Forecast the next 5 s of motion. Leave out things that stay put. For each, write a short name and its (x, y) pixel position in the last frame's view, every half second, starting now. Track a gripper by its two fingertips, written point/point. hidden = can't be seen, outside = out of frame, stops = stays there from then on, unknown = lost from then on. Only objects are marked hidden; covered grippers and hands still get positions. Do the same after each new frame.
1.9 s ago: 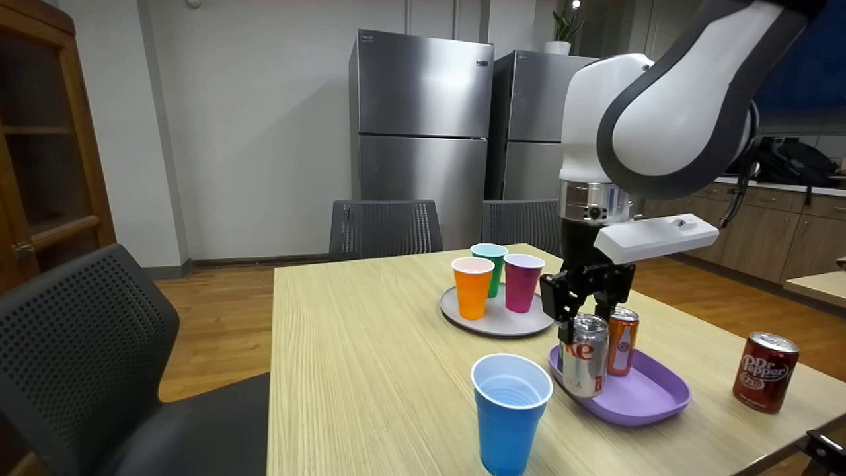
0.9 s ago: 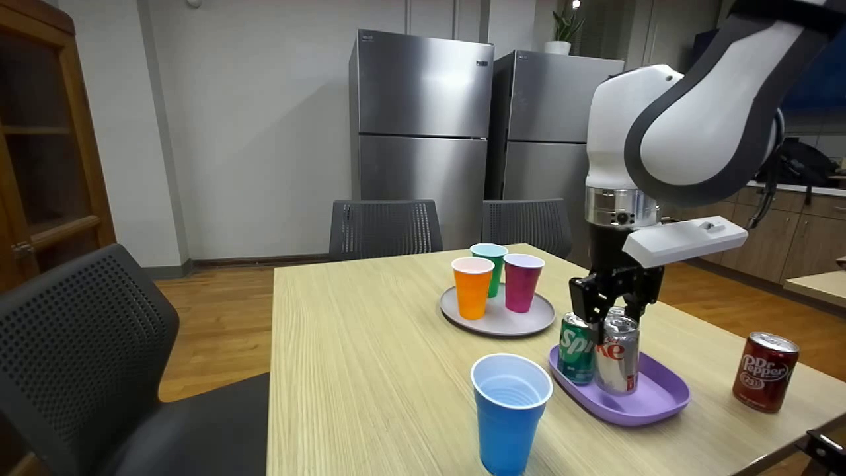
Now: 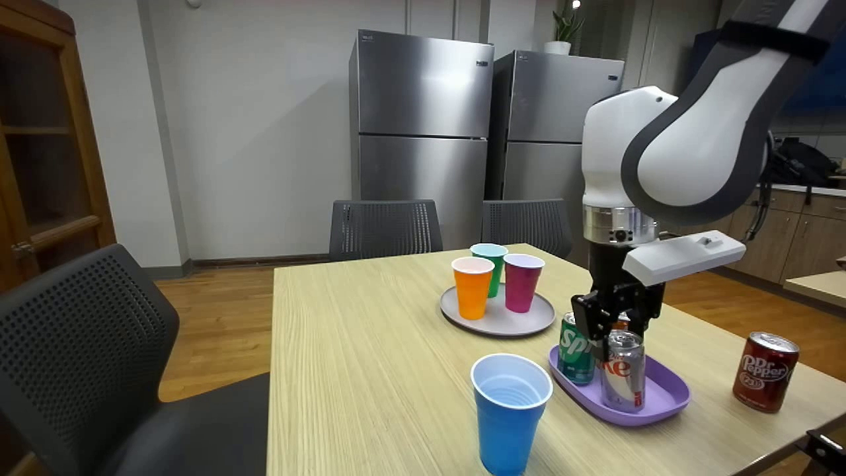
gripper: (632, 346)/(603, 359) (628, 345)/(600, 358) (630, 340)/(594, 355) (629, 330)/(586, 348) (621, 314)/(578, 331) (612, 292)/(569, 306) (594, 279)/(555, 296) (561, 280)/(527, 300) (551, 279)/(517, 298) (545, 296)/(512, 317) (537, 319)/(508, 347)

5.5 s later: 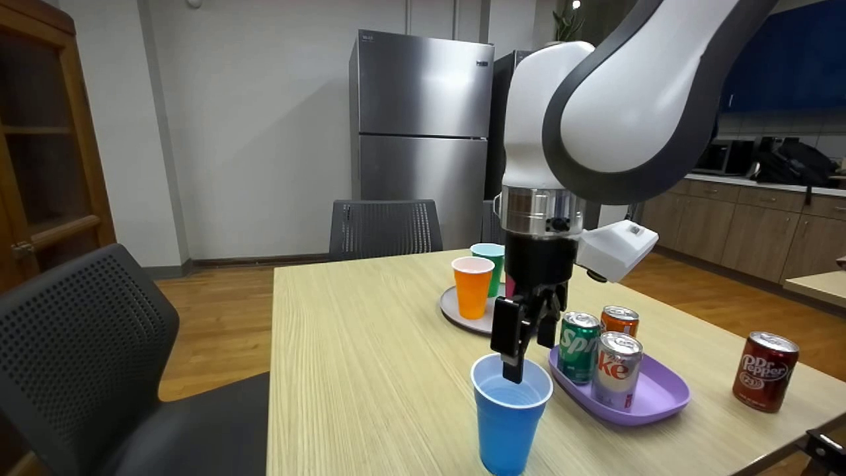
blue plastic cup: (509, 414) (509, 414) (507, 415) (499, 417) (489, 406) (489, 360) (501, 328) (500, 305) (502, 298) (506, 293) (507, 292)
gripper: (542, 345)/(515, 378) (541, 366)/(520, 395) (528, 381)/(522, 390) (518, 391)/(517, 393) (506, 382)/(504, 384) (510, 339)/(509, 340) (524, 312)/(522, 312) (523, 292)/(521, 292) (524, 289)/(522, 289) stops

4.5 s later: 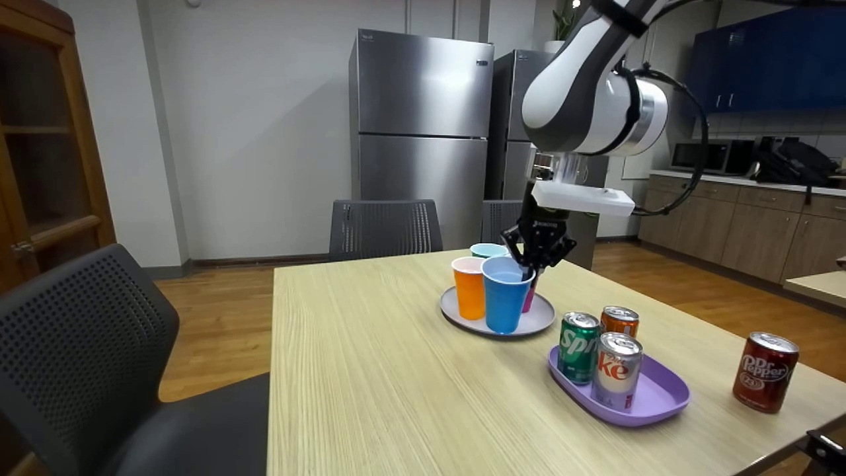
gripper: (529, 286)/(527, 286) (528, 286)/(526, 285) (530, 289)/(528, 289) (537, 292)/(535, 292) (542, 293)/(540, 293) (539, 295)/(537, 294) (538, 295)/(536, 294) (542, 296)/(529, 293) (555, 294)/(518, 286) (559, 289)/(516, 278) (578, 281)/(533, 269)

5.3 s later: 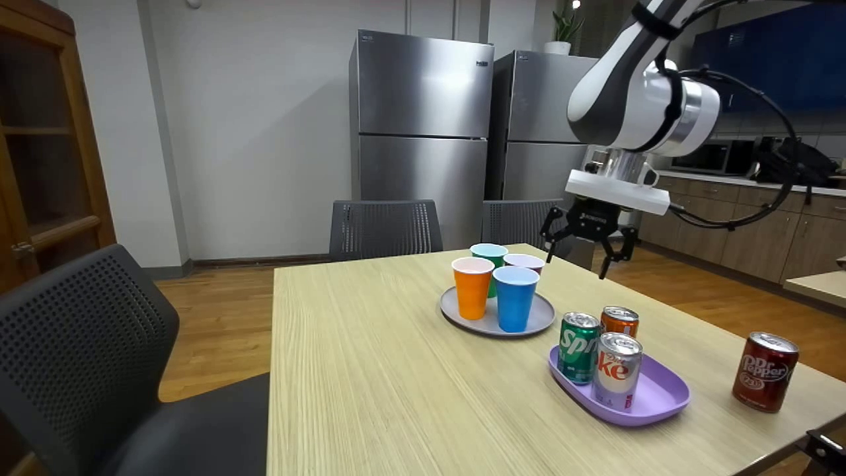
gripper: (599, 277)/(551, 263) (656, 276)/(601, 261) (720, 283)/(657, 269) (774, 288)/(703, 274) (798, 296)/(724, 281) (815, 323)/(736, 308) (838, 352)/(754, 335) (834, 358)/(751, 340) (816, 362)/(736, 345) stops

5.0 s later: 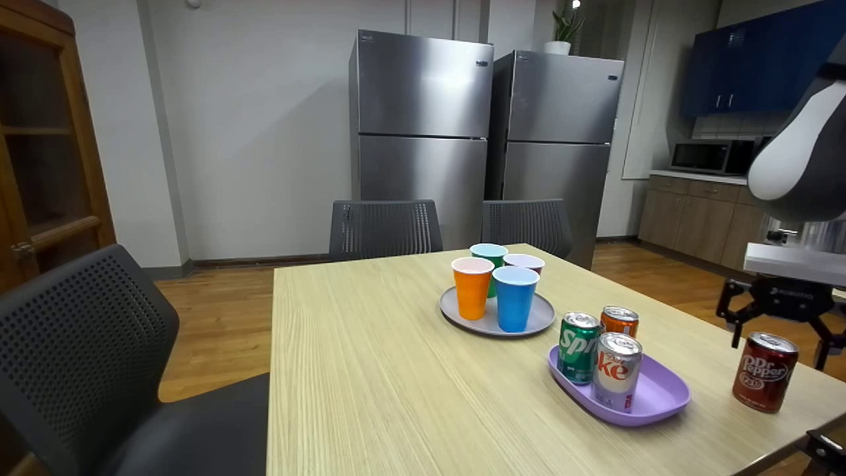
maroon Dr Pepper can: (764, 373) (770, 373) (757, 370) (739, 356) (709, 335) (690, 338) (672, 342) (660, 345) (657, 348) (656, 351) (658, 356)
gripper: (816, 365)/(739, 347) (805, 364)/(753, 352) (791, 361)/(740, 350) (772, 348)/(724, 339) (739, 326)/(695, 319) (714, 325)/(672, 320) (699, 330)/(658, 326) (684, 333)/(643, 330) (681, 334)/(640, 332) (681, 338)/(641, 335) (683, 343)/(642, 340)

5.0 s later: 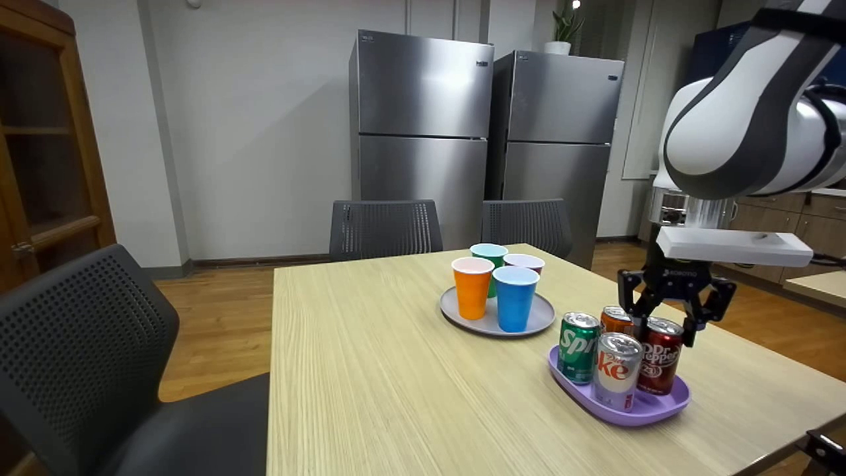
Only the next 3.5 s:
gripper: (683, 343)/(642, 340) (686, 344)/(644, 340) (688, 347)/(646, 343) (692, 348)/(644, 344) (701, 343)/(638, 336) (693, 323)/(632, 316) (678, 287)/(621, 280) (680, 291)/(622, 284)

